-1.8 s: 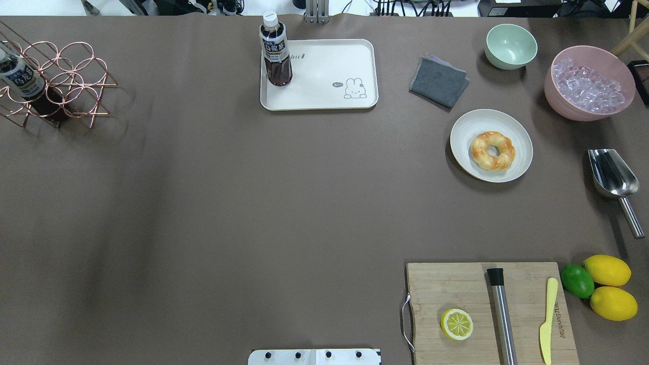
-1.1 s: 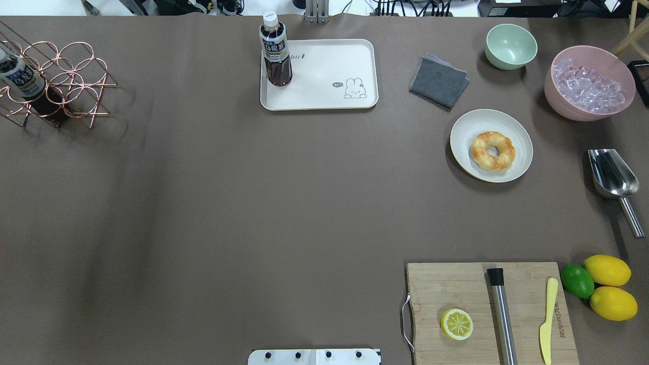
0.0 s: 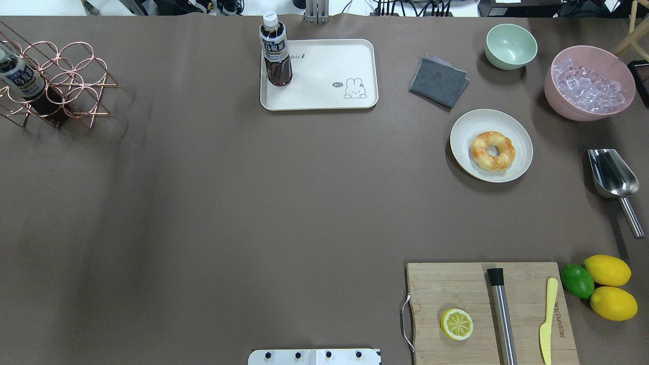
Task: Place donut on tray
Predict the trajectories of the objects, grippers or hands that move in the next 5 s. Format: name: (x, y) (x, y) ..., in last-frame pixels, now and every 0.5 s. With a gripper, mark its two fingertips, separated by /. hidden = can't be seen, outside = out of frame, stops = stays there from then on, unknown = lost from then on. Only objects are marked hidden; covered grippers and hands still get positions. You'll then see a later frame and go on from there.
white round plate: (491, 146) (491, 146) (491, 146) (491, 146) (491, 146) (491, 146) (491, 146) (491, 146) (490, 145) (484, 139) (472, 123)
glazed donut: (493, 151) (493, 151) (493, 151) (493, 151) (493, 151) (493, 151) (493, 151) (499, 150) (514, 146) (490, 143) (471, 128)
black robot gripper: outside outside outside (629, 116)/(638, 122) (588, 126)/(606, 133) (546, 136)/(574, 144) (516, 145)/(551, 153) (515, 150)/(542, 156) (524, 152)/(527, 155) (521, 145)/(524, 147) (510, 129)/(513, 131)

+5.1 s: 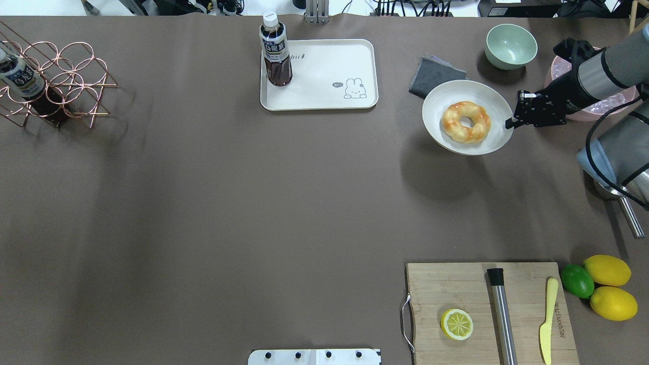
white round plate: (467, 118) (413, 84) (374, 66) (355, 58) (344, 56) (334, 61) (336, 69) stops
glazed donut: (467, 122) (412, 89) (373, 71) (355, 63) (344, 62) (332, 66) (332, 72) stops
black robot gripper: (506, 124)/(509, 126) (452, 93)/(455, 96) (411, 75)/(414, 78) (391, 67)/(394, 70) (377, 65)/(381, 68) (359, 64)/(370, 71) (367, 54)/(393, 69) (411, 42)/(442, 62) (493, 69)/(524, 86) (567, 93)/(598, 108) outside

